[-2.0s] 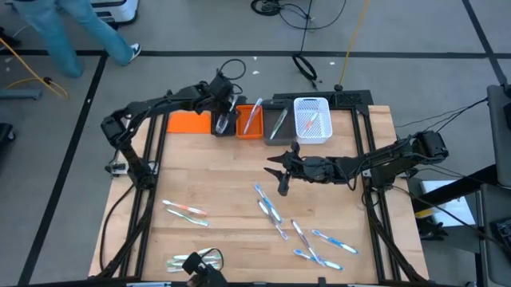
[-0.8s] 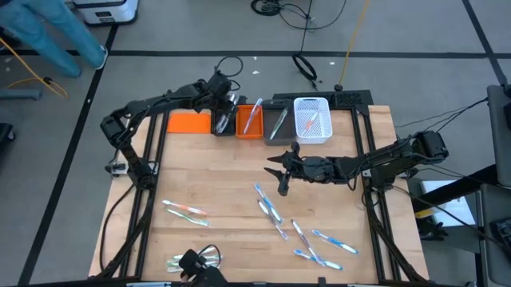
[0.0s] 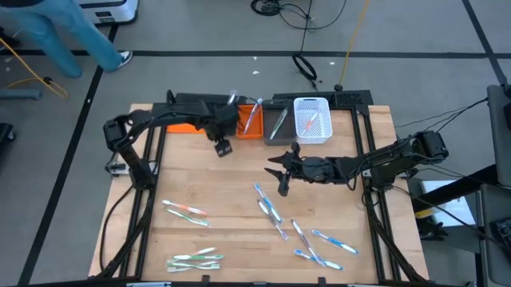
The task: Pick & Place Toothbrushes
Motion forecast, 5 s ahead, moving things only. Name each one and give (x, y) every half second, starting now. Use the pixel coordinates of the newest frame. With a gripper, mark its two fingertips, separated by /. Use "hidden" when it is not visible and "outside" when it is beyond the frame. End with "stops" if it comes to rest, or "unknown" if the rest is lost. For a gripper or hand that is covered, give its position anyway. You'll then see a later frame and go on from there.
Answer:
orange and white toothbrush: (184, 207) (184, 207) (184, 207) (184, 207) (184, 208) (184, 213) hidden hidden hidden (262, 170) (264, 170)
robot's left gripper: (218, 139)/(223, 149) (214, 177)/(215, 190) (198, 196)/(198, 209) (183, 198)/(184, 211) (187, 204)/(187, 213) (188, 210)/(188, 211) (203, 205)/(203, 205) (223, 185)/(223, 185) (247, 175)/(247, 176) (256, 171)/(256, 172) (263, 171)/(264, 173)

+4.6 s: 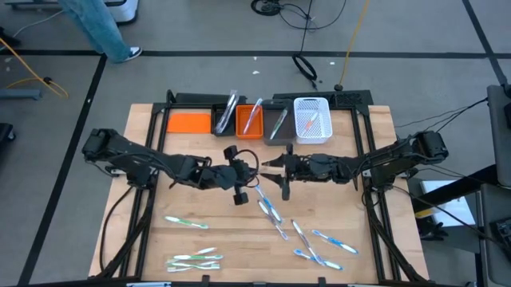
orange and white toothbrush: (262, 170) (264, 170) (267, 170) (269, 170) (287, 150) (301, 133) (311, 117) (321, 113) (319, 115) (316, 117) (314, 118)
robot's right gripper: (260, 173)/(262, 165) (261, 169)/(261, 168) (261, 169)/(261, 169) (262, 170)/(262, 169) (280, 150)/(280, 149) (299, 124)/(300, 124) (307, 111)/(308, 111) (314, 111)/(314, 111) (307, 116)/(307, 116) (306, 115)/(307, 115) (307, 114)/(315, 110)

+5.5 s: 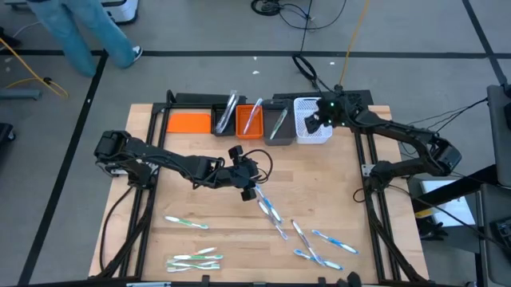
blue and white toothbrush: (335, 242) (335, 242) (335, 242) (335, 242) (335, 242) (335, 242) (335, 242) (335, 242) (331, 235) (325, 226) (304, 200)
robot's right gripper: (304, 120)/(312, 115) (294, 151)/(299, 145) (298, 191)/(301, 184) (314, 227)/(317, 220) (324, 240)/(327, 232) (320, 240)/(323, 231) (315, 237)/(318, 228) (317, 234)/(317, 232) (316, 233)/(316, 233) (306, 210)/(306, 210) (292, 184)/(292, 184)

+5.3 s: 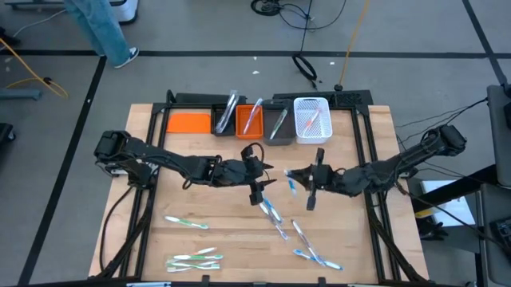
blue and white toothbrush: (291, 183) (287, 167) (281, 163) (280, 162) (279, 160) (277, 158) (271, 148) (261, 127) (252, 112) (249, 113) (248, 115)
robot's left gripper: (274, 167)/(277, 179) (281, 164)/(284, 176) (283, 158)/(286, 171) (285, 164)/(285, 167) (284, 164)/(284, 165) (278, 159)/(278, 159) (269, 149)/(270, 149) (259, 128)/(259, 128) (253, 113)/(254, 113) (251, 111)/(251, 111) (250, 115)/(250, 115)
robot's right gripper: (287, 172)/(287, 172) (287, 158)/(287, 158) (282, 156)/(282, 156) (282, 157)/(282, 157) (281, 159)/(282, 156) (280, 158)/(286, 145) (283, 150)/(292, 137) (282, 159)/(290, 146) (282, 164)/(290, 151) stops

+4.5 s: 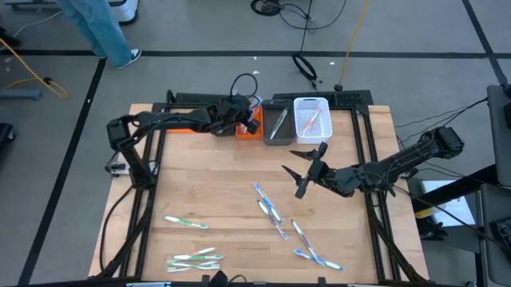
green and white toothbrush: (186, 222) (186, 222) (186, 222) (186, 222) (186, 222) (186, 222) (186, 222) hidden hidden hidden (196, 213)
robot's left gripper: (251, 111)/(251, 111) (250, 115)/(250, 115) (247, 112)/(251, 114) (248, 113)/(255, 117) (256, 127)/(260, 134) (233, 165)/(235, 173) (213, 200)/(213, 210) (192, 217)/(193, 227) (184, 217)/(185, 226) (185, 223)/(185, 224) (192, 217)/(192, 217)

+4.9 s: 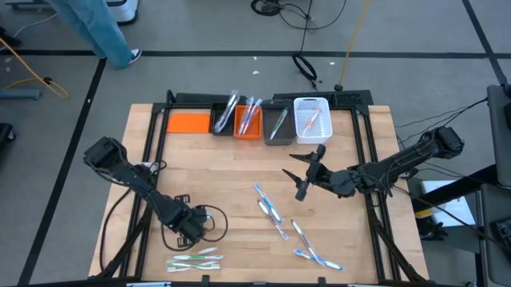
green and white toothbrush: (192, 216) (212, 203) (241, 185) (260, 167) (266, 164) (268, 163) (268, 162) (269, 160) (273, 149) (278, 127) (283, 112)
robot's left gripper: (189, 220)/(189, 221) (216, 208)/(216, 209) (248, 186)/(248, 187) (261, 170)/(261, 170) (270, 167)/(271, 168) (271, 167)/(271, 167) (271, 166)/(271, 167) (269, 161)/(270, 166) (260, 148)/(266, 161) (260, 156)/(266, 169) (260, 156)/(266, 169)
robot's right gripper: (283, 169)/(289, 156) (283, 169)/(289, 156) (281, 173)/(287, 159) (279, 173)/(284, 159) (268, 169)/(272, 156) (268, 164)/(270, 158) (267, 165)/(267, 164) (267, 163)/(267, 163) (271, 152)/(272, 151) (276, 123)/(276, 123) (285, 109)/(285, 108)

